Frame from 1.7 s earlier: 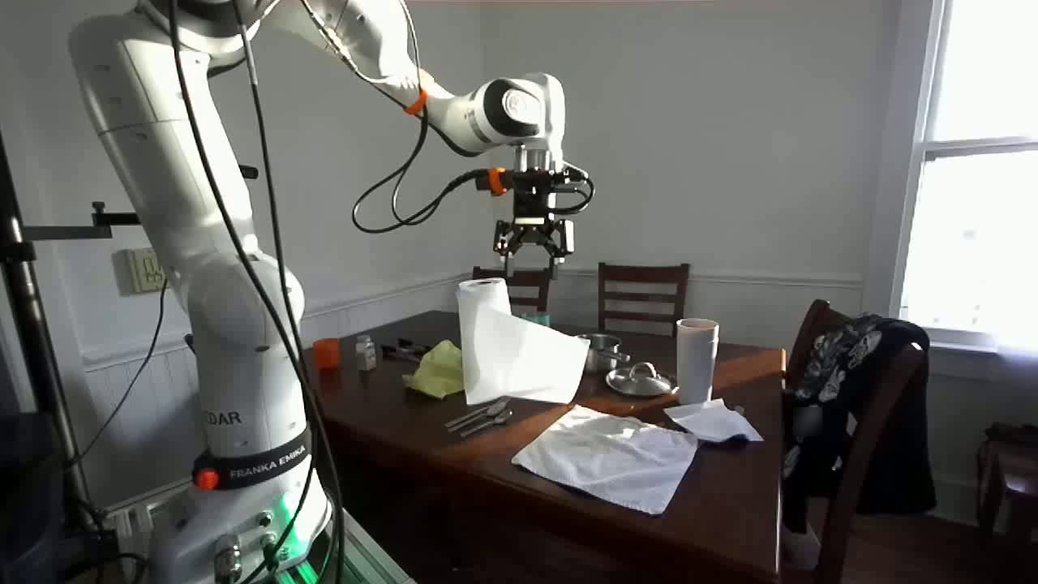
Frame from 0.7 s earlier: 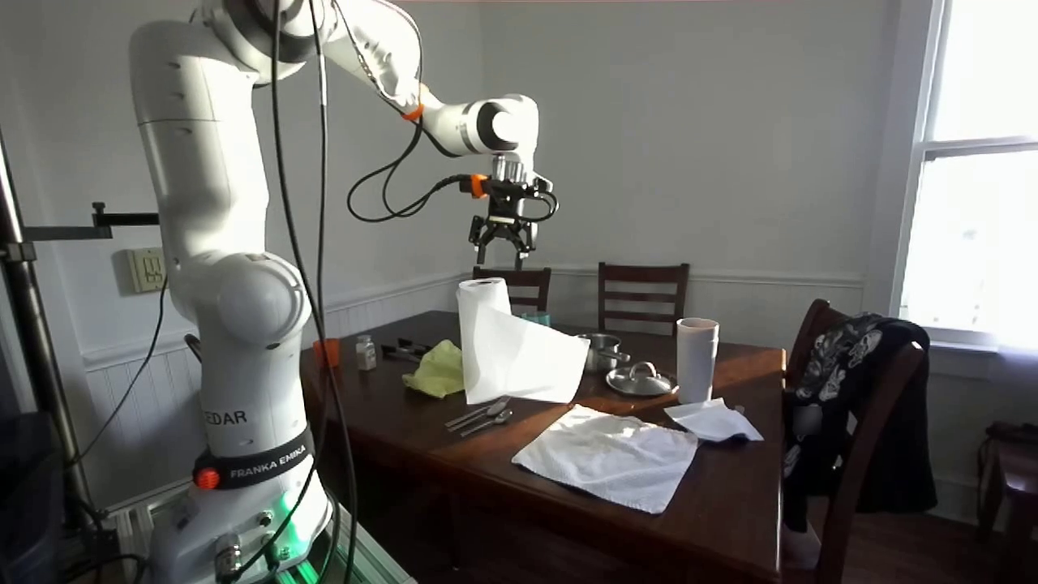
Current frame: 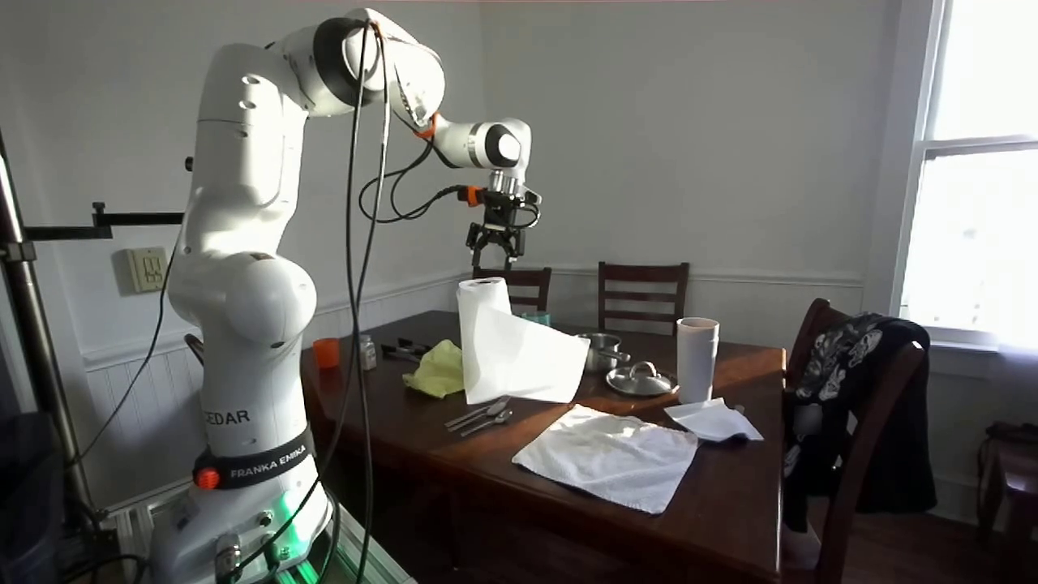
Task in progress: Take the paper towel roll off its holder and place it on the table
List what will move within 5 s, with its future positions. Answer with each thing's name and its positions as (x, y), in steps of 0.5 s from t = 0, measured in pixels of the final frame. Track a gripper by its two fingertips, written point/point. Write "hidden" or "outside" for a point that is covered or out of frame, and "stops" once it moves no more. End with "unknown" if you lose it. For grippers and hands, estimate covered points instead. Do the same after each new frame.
white paper towel roll: (503, 342) (503, 342) (503, 342) (503, 342) (503, 342) (503, 342) (503, 339) (492, 324) (486, 301) (483, 286) (482, 292)
gripper: (508, 273)/(478, 267) (507, 272)/(478, 267) (499, 276)/(473, 272) (503, 282)/(479, 279) (507, 286)/(486, 283) (505, 293)/(492, 290) (497, 293)/(493, 292) (483, 262)/(480, 262) (482, 217)/(479, 218) (495, 219)/(491, 220) (497, 225)/(494, 226)

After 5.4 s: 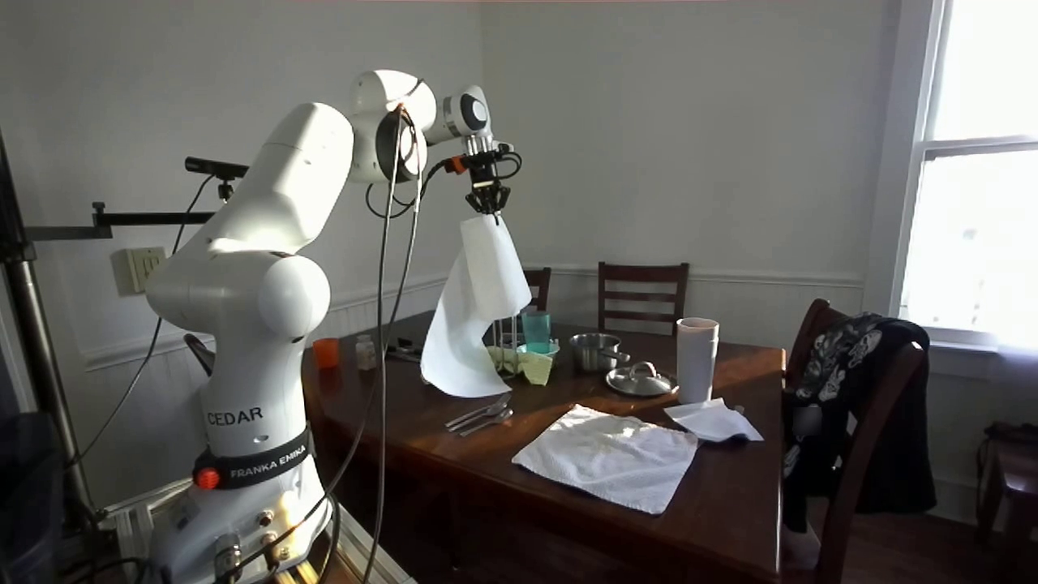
white paper towel roll: (482, 292) (480, 282) (475, 256) (479, 250) (472, 262) (461, 283) (455, 302) (461, 311) stops
gripper: (497, 225)/(494, 226) (492, 215)/(489, 216) (469, 173)/(466, 175) (474, 165)/(471, 168) (477, 182)/(474, 184) (471, 217)/(467, 218) (474, 252)/(471, 253) (482, 264)/(478, 265) (482, 270)/(478, 271) stops

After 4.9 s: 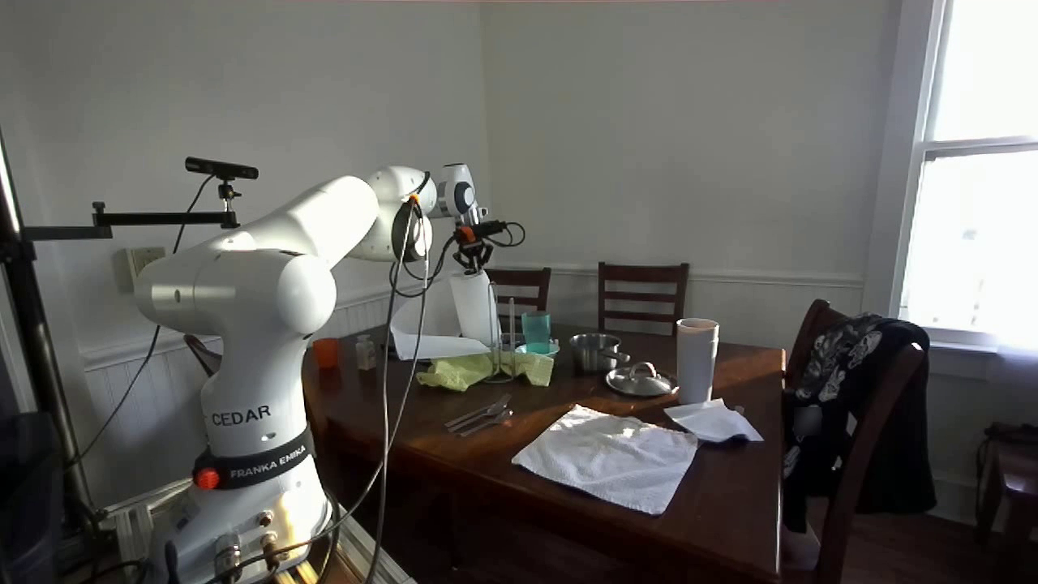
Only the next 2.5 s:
gripper: (482, 276)/(478, 277) (487, 275)/(473, 279) (493, 258)/(469, 266) (494, 253)/(469, 260) (482, 253)/(453, 255) (480, 228)/(453, 229)

